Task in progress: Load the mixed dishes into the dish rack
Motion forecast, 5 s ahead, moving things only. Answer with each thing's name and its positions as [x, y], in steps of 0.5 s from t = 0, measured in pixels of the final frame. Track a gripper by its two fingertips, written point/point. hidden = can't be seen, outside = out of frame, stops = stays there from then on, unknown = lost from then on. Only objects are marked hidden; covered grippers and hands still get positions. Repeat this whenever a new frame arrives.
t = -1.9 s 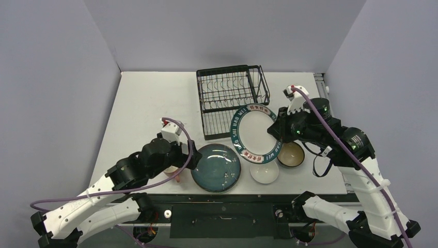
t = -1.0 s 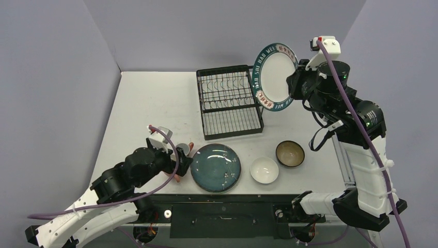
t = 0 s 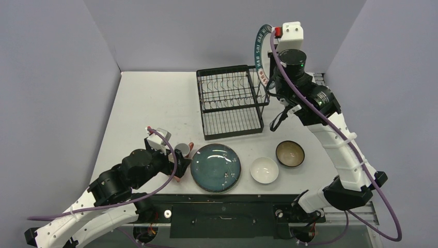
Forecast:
white plate with green lettered rim: [267, 58] [261, 61] [255, 63] [253, 66] [253, 68] [257, 67] [259, 68] [256, 69] [255, 71] stops
robot's right gripper: [278, 59]/[279, 59] [272, 61]/[272, 61] [266, 65]/[266, 65] [264, 66]/[264, 66] [263, 68]/[264, 68] [267, 67]/[267, 67] [269, 67]/[270, 67] [264, 70]/[265, 70] [262, 71]/[263, 71] [261, 76]/[261, 76] [256, 76]/[264, 76]

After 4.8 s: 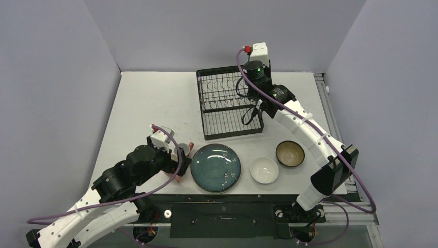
robot's left gripper: [173, 151]/[191, 159] [173, 151]/[191, 159] [174, 151]/[192, 159] [179, 154]/[197, 161] [190, 159]/[209, 163] [195, 168]/[213, 167] [194, 174]/[204, 173] [192, 181]/[198, 180] [193, 180]/[195, 179] [195, 178]/[196, 178] [196, 178]/[197, 178]
robot's right gripper: [259, 76]/[263, 76] [258, 74]/[268, 74] [263, 75]/[275, 76] [264, 101]/[276, 100] [258, 127]/[269, 125] [256, 141]/[265, 139] [256, 144]/[264, 142] [251, 147]/[259, 145] [246, 149]/[252, 147] [241, 152]/[246, 150] [237, 158]/[243, 157]

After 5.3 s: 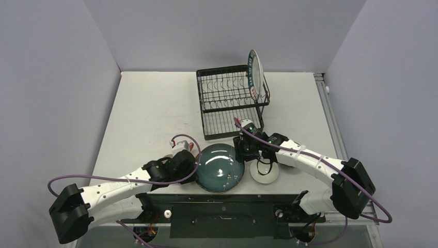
robot's right gripper: [236, 159]/[242, 158] [236, 162]/[241, 160] [237, 161]/[241, 160] [234, 160]/[238, 159] [235, 162]/[238, 161] [231, 160]/[233, 159] [228, 164]/[230, 163] [227, 162]/[228, 162] [228, 163]/[228, 163] [230, 163]/[230, 163] [234, 163]/[234, 163]

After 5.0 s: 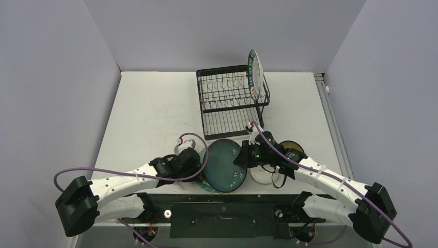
dark teal plate: [225, 165] [232, 164] [235, 159] [237, 148] [236, 126] [233, 98] [234, 82] [235, 72] [239, 67] stops
robot's left gripper: [197, 177]/[202, 176] [194, 177]/[202, 176] [191, 171]/[204, 171] [188, 163]/[205, 165] [182, 158]/[201, 163] [179, 156]/[197, 164] stops
robot's right gripper: [234, 163]/[234, 163] [241, 162]/[241, 162] [244, 156]/[244, 156] [247, 146]/[248, 145] [248, 124]/[248, 124] [246, 98]/[247, 98] [245, 83]/[246, 83] [246, 73]/[247, 73] [250, 69]/[251, 69] [250, 66]/[251, 66] [251, 65]/[252, 65]

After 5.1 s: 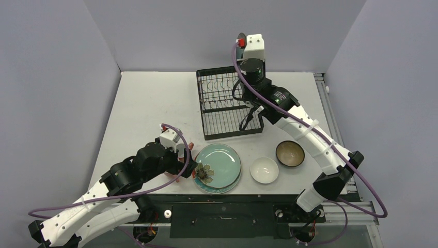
dark teal plate: [242, 65] [238, 69] [235, 71] [238, 71] [240, 71] [240, 72] [239, 73] [239, 75] stops
robot's right gripper: [252, 65]/[253, 65] [247, 68]/[247, 68] [245, 70]/[245, 70] [245, 72]/[245, 72] [249, 71]/[250, 71] [249, 71]/[250, 71] [247, 74]/[248, 74] [247, 75]/[247, 75] [246, 77]/[246, 77] [244, 79]/[245, 79] [240, 80]/[245, 80]

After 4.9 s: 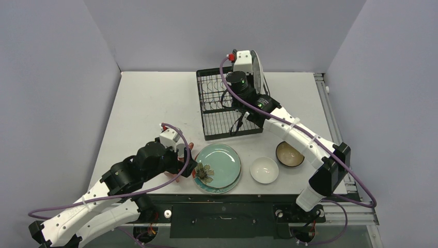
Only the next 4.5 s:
robot's left gripper: [179, 155]/[196, 163] [178, 155]/[196, 163] [179, 155]/[197, 163] [180, 157]/[198, 164] [187, 157]/[205, 162] [196, 169]/[211, 170] [195, 175]/[204, 174] [197, 180]/[201, 179] stops
robot's right gripper: [242, 79]/[245, 79] [238, 81]/[249, 81] [244, 80]/[256, 80] [252, 99]/[264, 97] [251, 122]/[261, 120] [247, 140]/[256, 138] [247, 146]/[255, 144] [246, 147]/[253, 145] stops

